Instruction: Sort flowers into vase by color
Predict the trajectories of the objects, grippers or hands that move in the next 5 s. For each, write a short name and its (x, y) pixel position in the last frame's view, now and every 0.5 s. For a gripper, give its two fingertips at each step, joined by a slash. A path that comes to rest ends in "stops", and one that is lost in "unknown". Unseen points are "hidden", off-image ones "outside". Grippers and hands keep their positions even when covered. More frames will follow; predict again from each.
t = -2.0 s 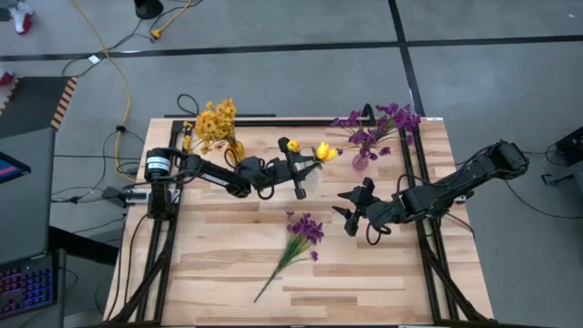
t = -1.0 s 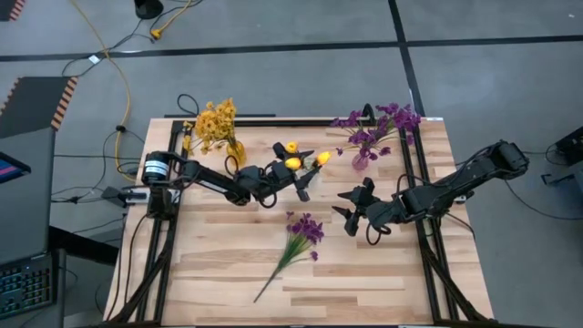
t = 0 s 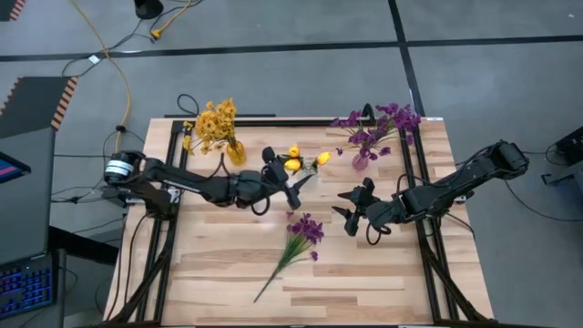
robot's left gripper: (304, 158)/(312, 173) (293, 159)/(301, 174) (292, 166)/(299, 182) (285, 180)/(291, 197) (275, 210)/(280, 224) (274, 232)/(281, 244) (283, 241)/(290, 252) (287, 243)/(293, 254) (288, 251)/(294, 262) stops

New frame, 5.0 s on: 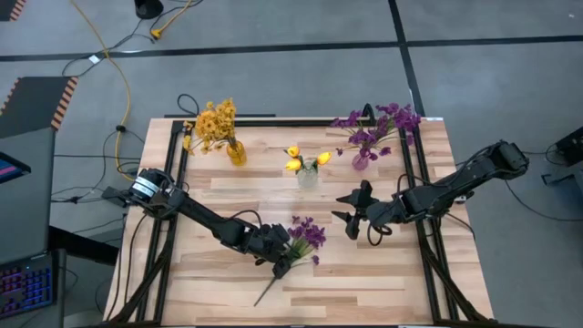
purple flower bunch: (301, 244) (301, 244) (302, 244) (302, 243) (306, 242) (309, 225) (303, 206) (308, 193) (317, 188) (327, 191) (332, 188)
robot's left gripper: (286, 250)/(292, 261) (287, 250)/(293, 262) (290, 255)/(296, 267) (290, 255)/(293, 259) (294, 253)/(294, 253) (296, 234)/(296, 234) (288, 217)/(288, 217) (293, 207)/(293, 207) (303, 202)/(303, 202) (315, 202)/(316, 202) (318, 198)/(318, 198)
robot's right gripper: (332, 211)/(336, 200) (332, 211)/(336, 200) (331, 211)/(336, 200) (331, 211)/(336, 200) (330, 211)/(335, 200) (329, 214)/(333, 202) (328, 221)/(330, 209) (326, 226)/(327, 214) (324, 221)/(322, 207) (326, 214)/(324, 198) (326, 215)/(325, 199)

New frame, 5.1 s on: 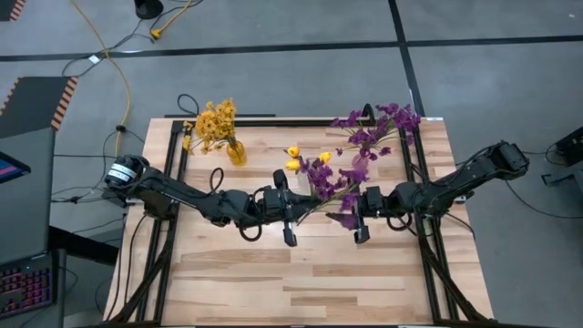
purple flower bunch: (332, 188) (343, 189) (353, 197) (352, 196) (351, 194) (352, 191) (361, 177) (370, 164) (375, 155) (382, 150) (395, 151)
robot's left gripper: (319, 199)/(319, 199) (331, 200)/(331, 200) (338, 206)/(338, 208) (337, 204)/(339, 210) (337, 205)/(338, 213) (335, 202)/(338, 218) (330, 207)/(333, 223) stops
robot's right gripper: (327, 214)/(325, 197) (327, 213)/(325, 196) (327, 213)/(325, 196) (327, 210)/(326, 198) (326, 205)/(326, 202) (339, 196)/(339, 194) (362, 185)/(362, 183) (360, 164)/(360, 162) (359, 147)/(360, 145) (370, 144)/(371, 143) (384, 146)/(384, 145)

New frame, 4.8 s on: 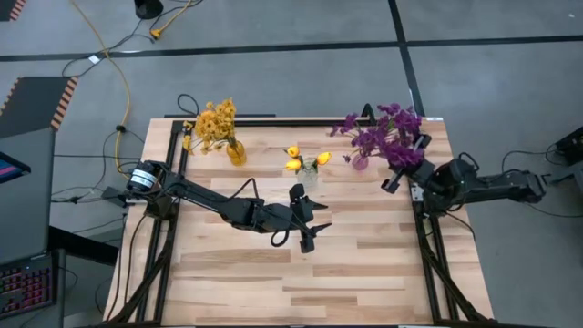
purple flower bunch: (393, 151) (399, 151) (394, 144) (389, 140) (385, 138) (385, 138) (385, 136) (385, 134) stops
robot's right gripper: (380, 145)/(380, 144) (387, 146)/(387, 145) (383, 141)/(383, 140) (376, 138)/(377, 138) (374, 136)/(375, 135) (373, 136)/(375, 133) (371, 137)/(379, 129) (366, 141)/(378, 130) (367, 138)/(379, 129) stops

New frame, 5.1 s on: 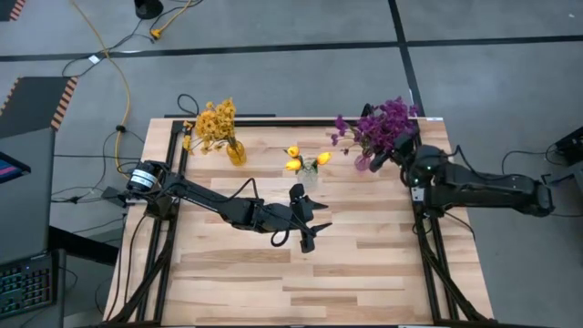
purple flower bunch: (385, 129) (385, 128) (385, 127) (385, 127) (383, 130) (382, 134) (383, 138) (383, 140) stops
robot's right gripper: (368, 135)/(379, 126) (371, 137)/(383, 128) (372, 135)/(383, 126) (373, 137)/(384, 128) (370, 139)/(381, 130) (371, 149)/(381, 139) (377, 149)/(386, 140) (380, 154)/(390, 145) (380, 154)/(390, 146) (393, 154)/(403, 147) (400, 159)/(409, 152)

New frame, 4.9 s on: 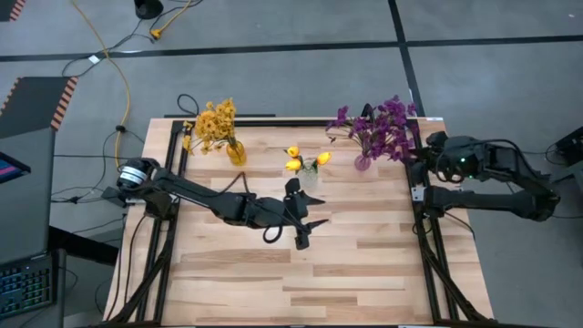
robot's left gripper: (325, 204)/(328, 220) (297, 186)/(300, 203) (248, 174)/(249, 190) (236, 179)/(237, 193) (230, 180)/(231, 194) (227, 178)/(229, 192) (221, 173)/(224, 187) stops
robot's right gripper: (398, 158)/(407, 151) (412, 159)/(420, 151) (415, 155)/(415, 155) (380, 174)/(380, 174) (372, 185)/(372, 185) (378, 183)/(378, 183) (369, 184)/(369, 184) (367, 173)/(367, 172) stops

